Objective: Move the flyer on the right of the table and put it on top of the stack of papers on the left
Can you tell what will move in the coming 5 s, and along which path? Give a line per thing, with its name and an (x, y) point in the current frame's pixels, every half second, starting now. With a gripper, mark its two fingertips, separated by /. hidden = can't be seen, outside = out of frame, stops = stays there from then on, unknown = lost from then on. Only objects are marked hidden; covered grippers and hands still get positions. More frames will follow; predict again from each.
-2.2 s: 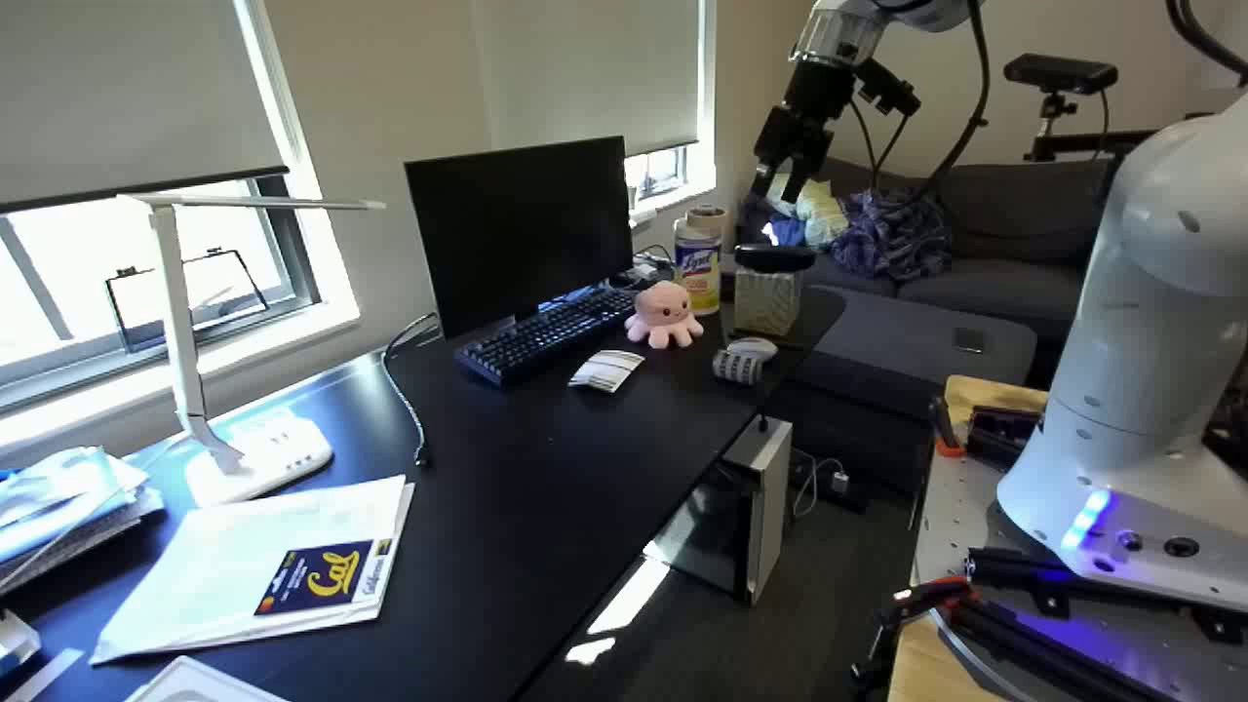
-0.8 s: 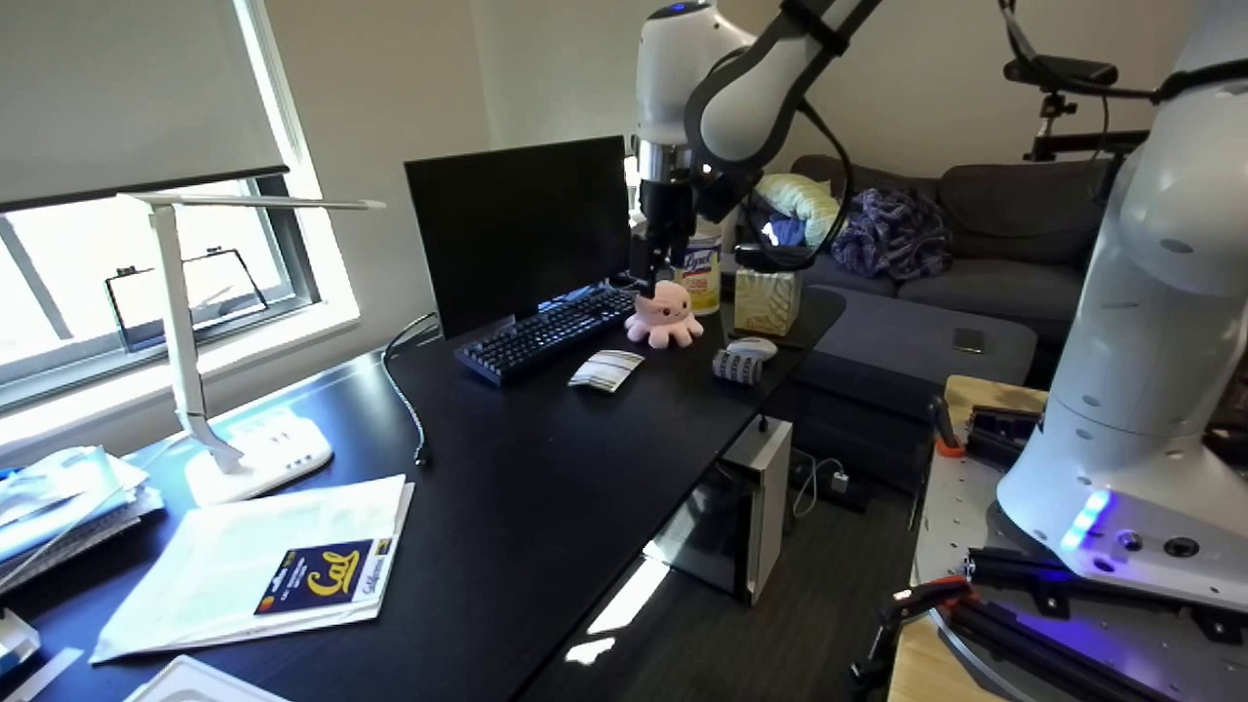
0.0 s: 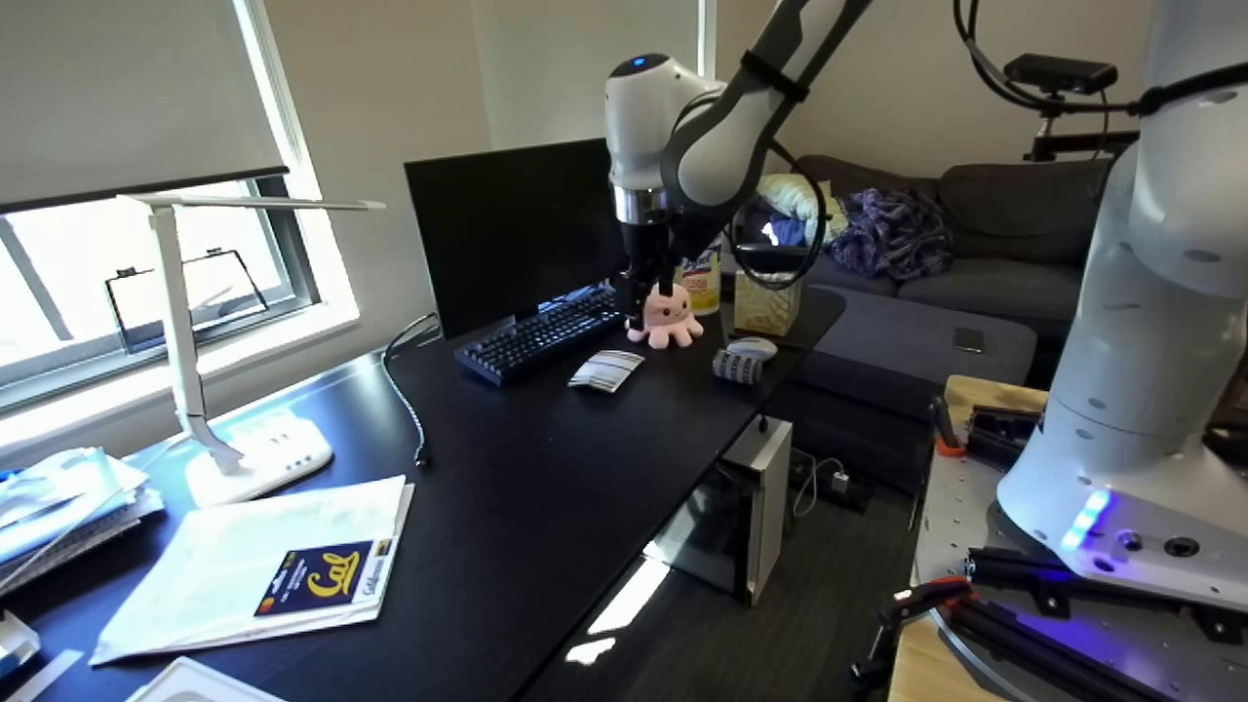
white striped paper flyer: (606, 371) (606, 371) (606, 371) (606, 371) (606, 371) (606, 371) (606, 371) (601, 372) (578, 377) (533, 398) (461, 418)
gripper: (665, 296)/(637, 327) (645, 334)/(623, 374) (630, 349)/(612, 393) (616, 359)/(602, 404) (611, 348)/(596, 391) (613, 348)/(598, 391) (611, 360)/(601, 389) (604, 377)/(602, 385) (576, 385)/(576, 386) (545, 384)/(545, 384) (481, 389)/(481, 390)

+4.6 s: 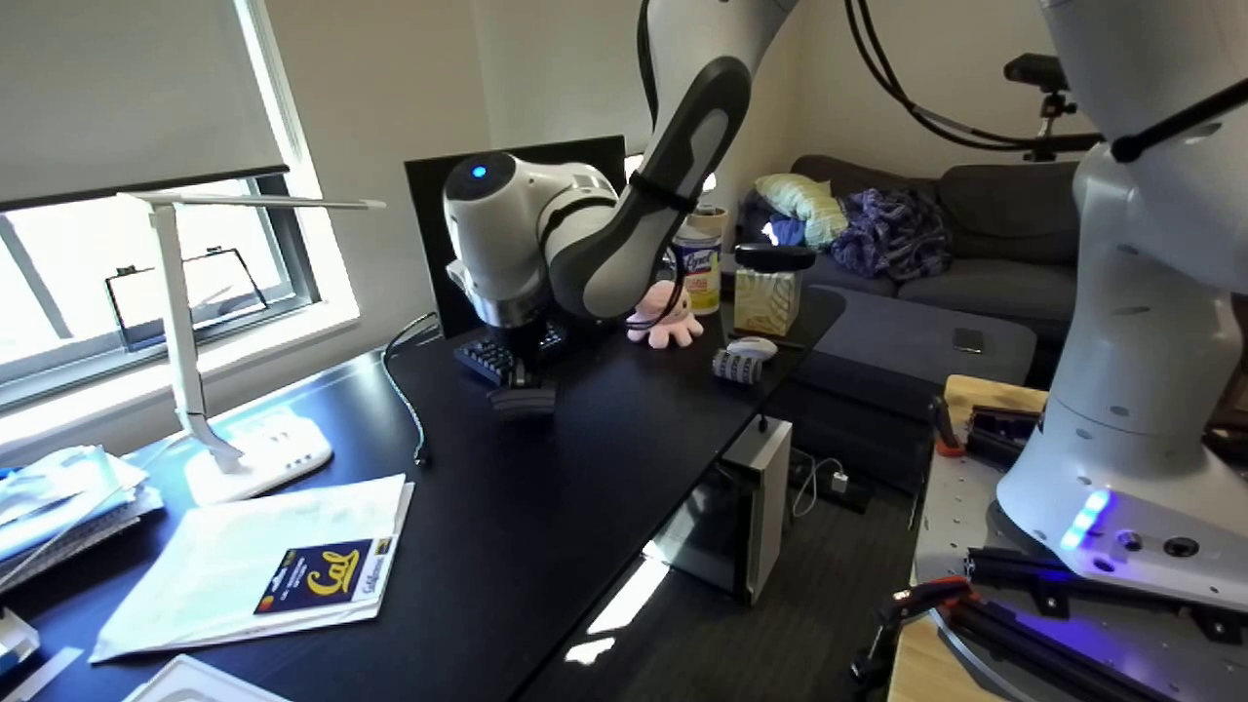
white striped paper flyer: (523, 404) (446, 422) (398, 421) (360, 407) (263, 480) (241, 546) (247, 548) (254, 547) (258, 555) (267, 560) (275, 566)
gripper: (534, 384)/(534, 384) (465, 390)/(465, 391) (423, 386)/(424, 387) (391, 371)/(391, 372) (307, 432)/(308, 432) (292, 484)/(292, 484) (306, 494)/(307, 494) (303, 489)/(304, 489) (316, 498)/(317, 498) (317, 509)/(350, 520) (305, 484)/(369, 511)

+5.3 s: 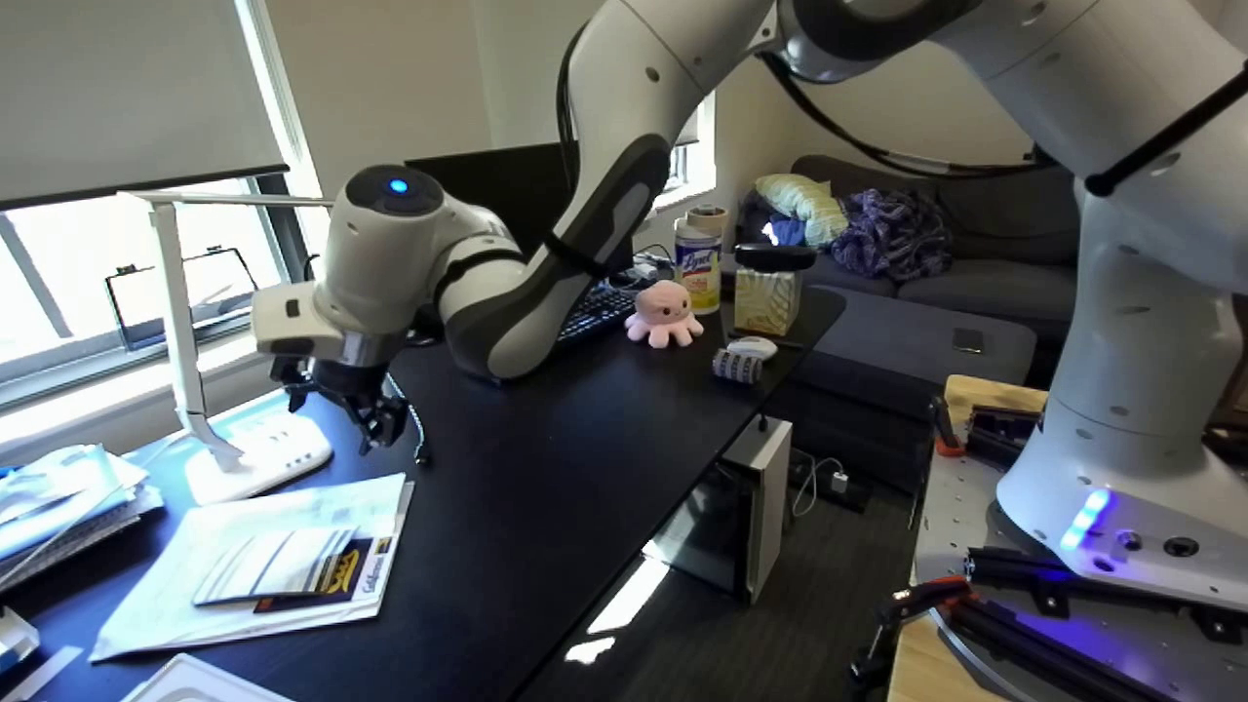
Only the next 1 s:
gripper: (301, 409)/(364, 448) (376, 335)/(422, 385) (486, 263)/(514, 318)

